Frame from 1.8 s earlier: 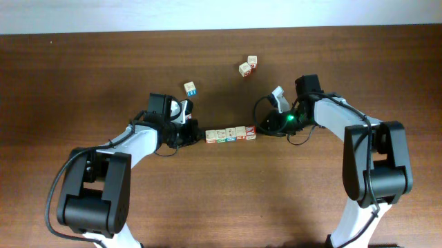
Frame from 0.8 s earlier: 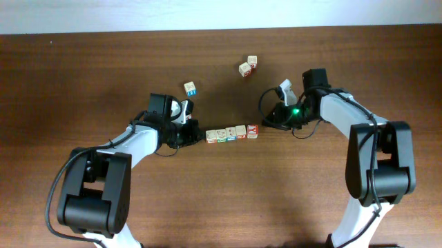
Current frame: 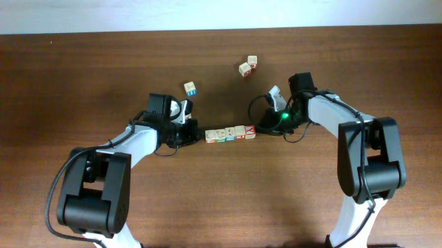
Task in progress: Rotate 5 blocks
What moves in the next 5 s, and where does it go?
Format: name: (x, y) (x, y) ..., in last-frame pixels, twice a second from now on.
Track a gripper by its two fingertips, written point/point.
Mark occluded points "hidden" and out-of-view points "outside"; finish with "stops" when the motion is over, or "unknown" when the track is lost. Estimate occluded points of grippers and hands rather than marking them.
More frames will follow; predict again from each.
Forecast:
wooden block with red side: (211, 136) (210, 136) (206, 135) (204, 135) (199, 134) (196, 134) (194, 133) (200, 135) (212, 138) stops
wooden block with green side: (220, 135) (220, 135) (215, 134) (214, 133) (209, 132) (204, 132) (202, 131) (209, 134) (223, 141) stops
wooden block with blue side: (230, 134) (229, 134) (225, 132) (224, 132) (218, 130) (213, 129) (211, 128) (218, 130) (235, 136) stops
pale wooden picture block: (240, 132) (239, 132) (235, 130) (234, 130) (228, 127) (222, 125) (220, 124) (236, 122) (273, 120) stops
red letter Y block: (250, 132) (249, 131) (246, 129) (244, 128) (238, 125) (233, 123) (230, 121) (232, 136) (240, 169) (240, 174) (240, 174)
robot's left gripper: (204, 135)/(204, 135) (203, 135)/(203, 135) (200, 134)/(200, 134) (198, 134)/(198, 134) (195, 135)/(195, 135) (192, 134)/(192, 134) (191, 134)/(191, 134) (192, 134)/(192, 134) (204, 137)/(204, 137) (204, 135)/(204, 135) (188, 126)/(188, 126)
robot's right gripper: (256, 130)/(256, 130) (255, 129)/(255, 129) (251, 127)/(251, 127) (249, 126)/(249, 126) (242, 123)/(242, 123) (236, 120)/(236, 120) (233, 119)/(233, 119) (223, 118)/(223, 118) (210, 130)/(210, 130) (229, 123)/(229, 123) (244, 129)/(245, 129)

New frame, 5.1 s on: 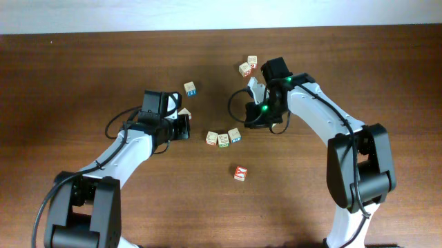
wooden block with red side: (212, 138) (212, 138) (212, 138) (212, 138) (212, 138) (212, 138) (211, 138) (212, 138) (209, 138) (206, 138) (202, 138)
wooden block with green side: (223, 141) (223, 141) hidden hidden hidden hidden hidden hidden hidden hidden (212, 140)
wooden block with blue side: (234, 135) hidden hidden hidden hidden hidden hidden hidden hidden hidden (222, 141)
robot's right gripper: (245, 125)/(246, 125) (227, 141)/(228, 141) (226, 150)/(227, 150) (225, 148)/(225, 148) (224, 146)/(224, 146) (221, 145)/(221, 145) (223, 152)/(224, 152) (225, 149)/(225, 149) (225, 148)/(225, 148) (246, 125)/(246, 125) (231, 136)/(231, 136)

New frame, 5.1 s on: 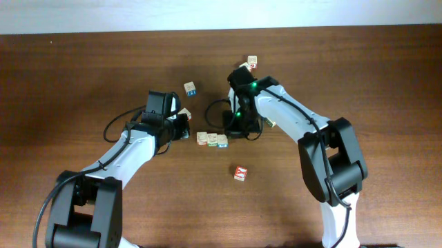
pale wooden picture block: (273, 120) (273, 120) (273, 120) (250, 129) (230, 136) (227, 137) (227, 137) (227, 137) hidden hidden hidden
red letter Y block: (240, 174) (240, 174) (240, 174) (240, 174) (240, 174) (240, 174) hidden (238, 158) hidden hidden hidden
robot's left gripper: (182, 125)/(182, 125) (182, 126)/(182, 126) (182, 125)/(182, 125) (182, 125)/(182, 125) (182, 125)/(182, 125) (182, 125)/(182, 125) (172, 121)/(172, 121) stops
robot's right gripper: (228, 137)/(228, 137) (256, 106)/(256, 106) (282, 109)/(282, 109) (242, 132)/(242, 132) (234, 138)/(234, 138) (248, 143)/(248, 143) (242, 188)/(242, 188) (244, 170)/(244, 170) (245, 154)/(245, 154) (231, 169)/(231, 169) (240, 159)/(240, 159)

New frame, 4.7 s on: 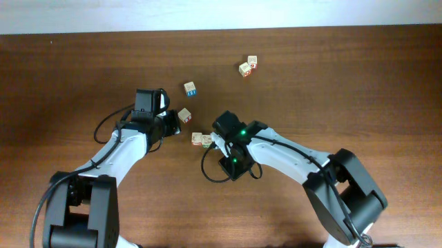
red letter Y block: hidden hidden (256, 138) (255, 139) (249, 141) (243, 143) stops
robot's right gripper: (233, 171)/(233, 170) (248, 145)/(248, 145) (259, 123)/(259, 123) (267, 137)/(267, 137) (256, 138)/(256, 138) (248, 147)/(248, 147) (243, 120)/(243, 120) (227, 118)/(227, 118) (225, 130)/(225, 130) (224, 133)/(224, 133) (233, 124)/(233, 124)

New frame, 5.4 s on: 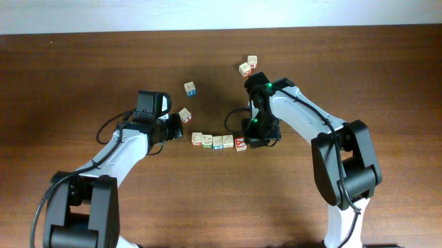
robot's left gripper: (175, 126)/(175, 126) (175, 126)/(175, 126) (175, 126)/(175, 126) (174, 125)/(174, 125) (159, 111)/(159, 111) stops
robot's right gripper: (251, 146)/(251, 146) (245, 153)/(245, 153) (235, 149)/(235, 149) (213, 125)/(214, 125) (193, 123)/(193, 123) (192, 131)/(192, 131) (193, 133)/(194, 133) (194, 133)/(194, 133) (199, 126)/(199, 126) (207, 127)/(207, 127) (221, 151)/(221, 151)

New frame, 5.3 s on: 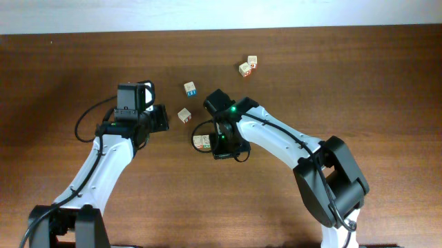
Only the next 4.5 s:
robot's right gripper: (222, 157)/(222, 157) (221, 153)/(221, 153) (219, 151)/(219, 151) (217, 149)/(217, 149) (225, 138)/(225, 138) (245, 151)/(246, 151) (245, 153)/(246, 153) (239, 149)/(239, 149) (240, 147)/(240, 147) (250, 132)/(250, 132)

